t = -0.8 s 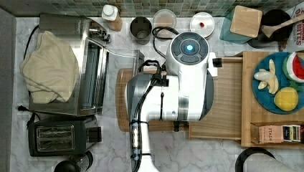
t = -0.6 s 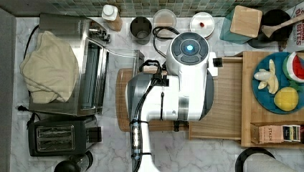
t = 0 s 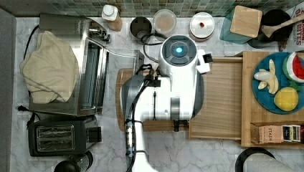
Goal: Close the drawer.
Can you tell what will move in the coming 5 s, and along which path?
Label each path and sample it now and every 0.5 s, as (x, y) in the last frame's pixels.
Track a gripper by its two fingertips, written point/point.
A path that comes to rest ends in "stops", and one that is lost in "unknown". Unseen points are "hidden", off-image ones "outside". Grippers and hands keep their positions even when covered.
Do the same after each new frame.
wooden drawer with black handle: (216, 97) (216, 97) (216, 97) (216, 97) (216, 97) (221, 97) (230, 98) (246, 98) (263, 98) stops
gripper: (178, 82)/(175, 79) (167, 89)/(164, 88) (163, 83)/(159, 82) (162, 84)/(159, 84) (167, 86)/(163, 86) (178, 90)/(174, 89) (186, 91)/(182, 90) (206, 92)/(202, 92) (225, 93)/(221, 93) (228, 93)/(224, 93) (228, 93)/(224, 93)

